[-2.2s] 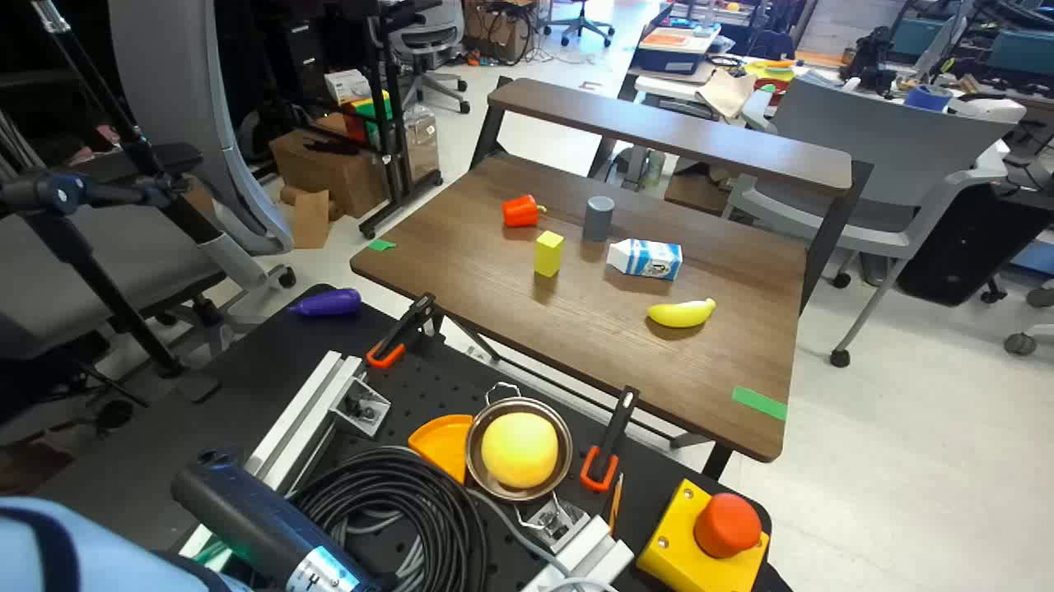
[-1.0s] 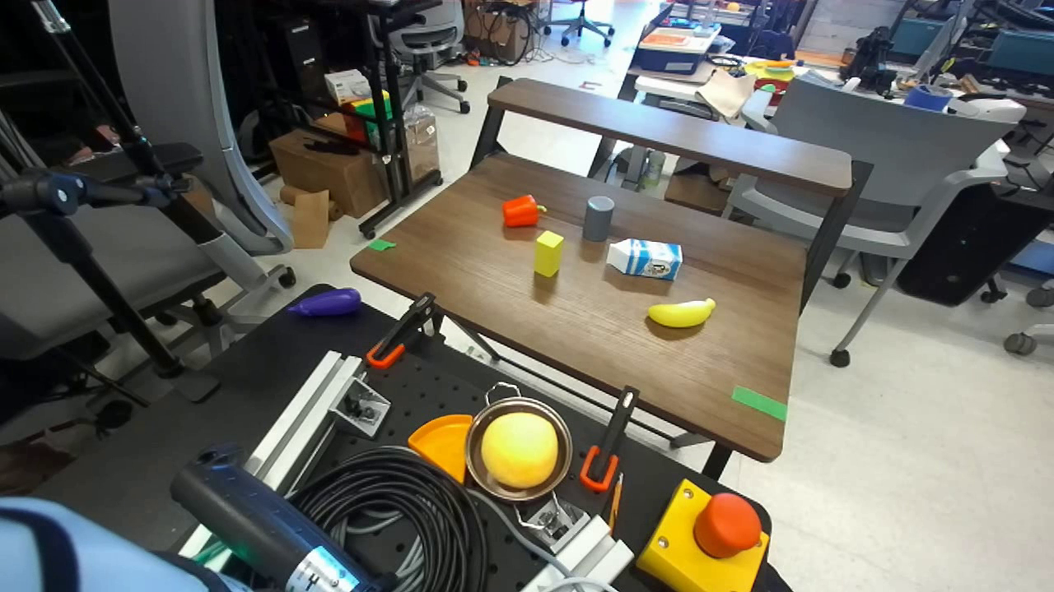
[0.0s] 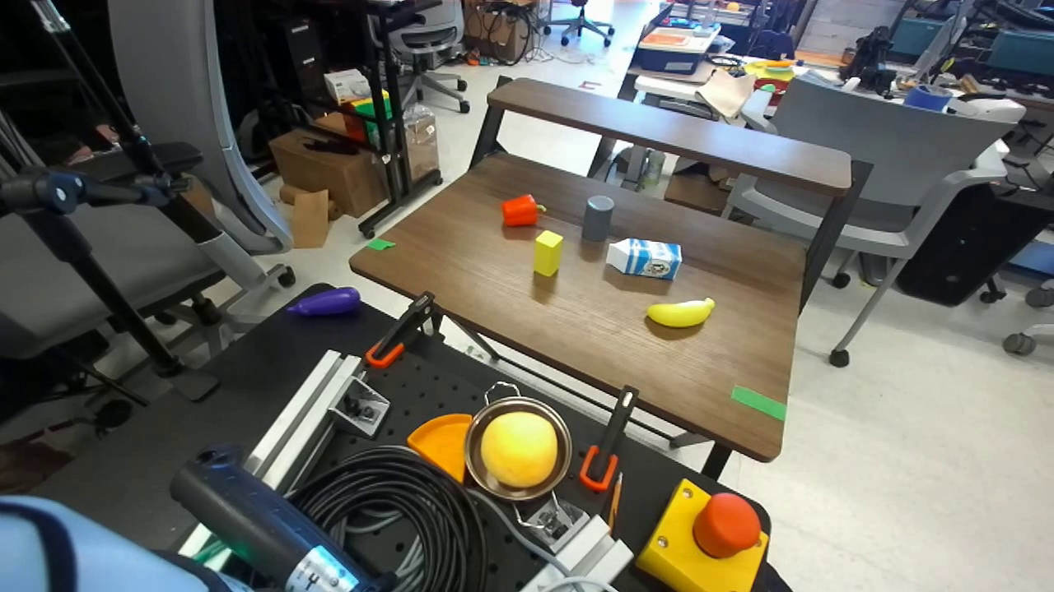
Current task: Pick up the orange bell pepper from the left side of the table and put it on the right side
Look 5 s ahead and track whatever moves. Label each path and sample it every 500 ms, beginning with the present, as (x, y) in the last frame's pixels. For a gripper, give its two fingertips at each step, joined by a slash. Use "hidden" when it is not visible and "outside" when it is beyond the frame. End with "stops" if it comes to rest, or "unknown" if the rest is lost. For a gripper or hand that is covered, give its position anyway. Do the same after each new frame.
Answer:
orange bell pepper: (520, 211) (520, 211) (520, 211) (520, 211) (520, 211) (520, 211) (520, 211) (517, 209) (513, 207) (524, 188) (538, 167)
gripper: (578, 6)/outside (550, 113)/(502, 80) (547, 159)/(517, 130) (537, 171)/(518, 146) (531, 191)/(521, 169) (538, 207)/(533, 189) (536, 214)/(533, 197) (531, 218)/(528, 204) (528, 218)/(526, 210) (511, 195)/(507, 189) (543, 179)/(544, 171)

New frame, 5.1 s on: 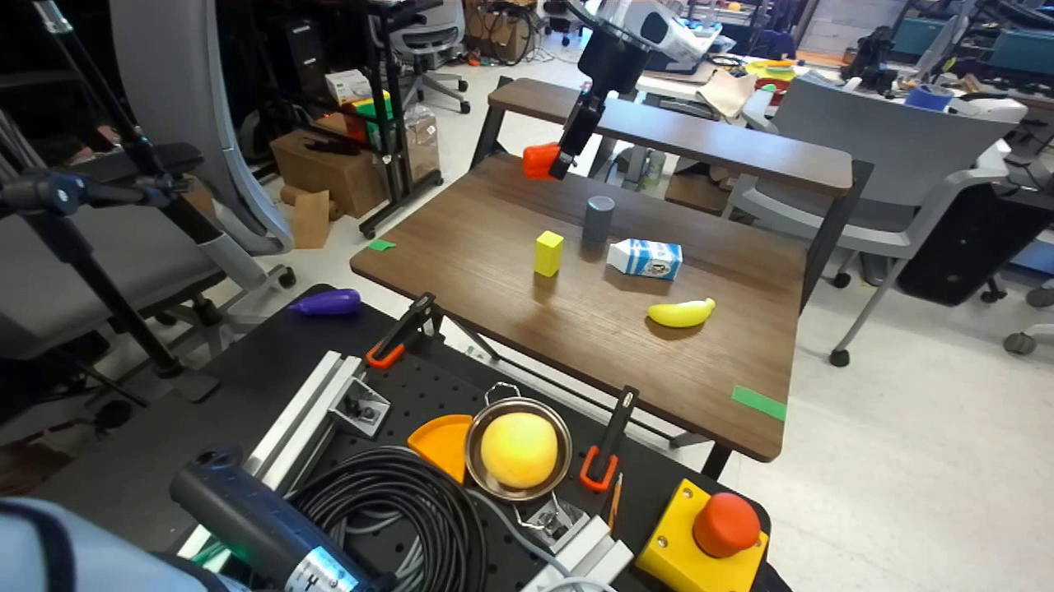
orange bell pepper: (542, 161) (583, 173) (625, 185) (666, 197) (694, 219) (722, 241) (740, 266) (752, 287) stops
gripper: (557, 178)/(559, 169) (616, 174)/(626, 162) (667, 205)/(685, 199) (659, 216)/(678, 220) (651, 232)/(666, 243) (701, 253)/(722, 267) (736, 266)/(763, 282) (735, 301)/(763, 316) (729, 301)/(770, 325) (727, 264)/(776, 286) (702, 205)/(749, 221)

